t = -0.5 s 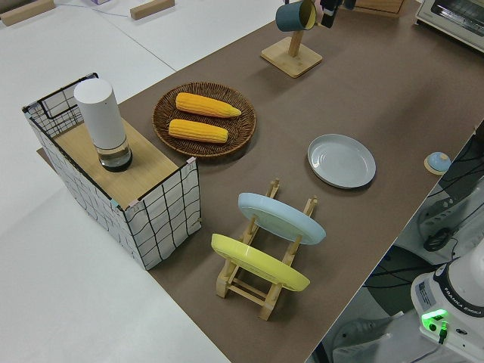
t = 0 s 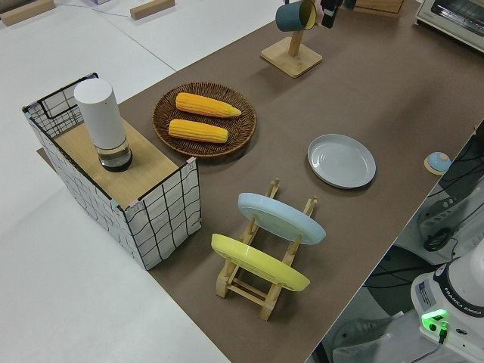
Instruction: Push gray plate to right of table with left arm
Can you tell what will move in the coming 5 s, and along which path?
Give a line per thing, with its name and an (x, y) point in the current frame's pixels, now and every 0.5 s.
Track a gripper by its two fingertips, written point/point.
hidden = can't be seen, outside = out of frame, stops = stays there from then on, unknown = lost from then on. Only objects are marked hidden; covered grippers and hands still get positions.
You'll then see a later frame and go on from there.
gray plate: (342, 161) (342, 161) (342, 161) (342, 161) (342, 161) (342, 161) (342, 161) (341, 160) (338, 159) (338, 155) (341, 147)
black robot gripper: (327, 26)/(349, 8) (330, 38)/(351, 20) (332, 49)/(354, 31) (332, 77)/(353, 59) (329, 117)/(350, 97) (326, 156)/(346, 135) (318, 174)/(338, 152) (315, 178)/(331, 162) (316, 178)/(325, 169) (320, 175)/(325, 170) (327, 168)/(331, 164)

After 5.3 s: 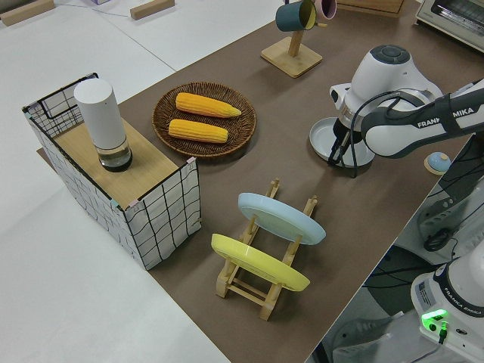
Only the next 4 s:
gray plate: (343, 142) (362, 118) (378, 99) (387, 89) stops
black robot gripper: (331, 163)/(335, 160) (355, 139)/(359, 135) (374, 119)/(377, 116) (383, 109)/(388, 104) (373, 103)/(382, 94) (363, 97)/(377, 84) (352, 87)/(370, 70) (338, 65)/(360, 48) (324, 43)/(349, 26)

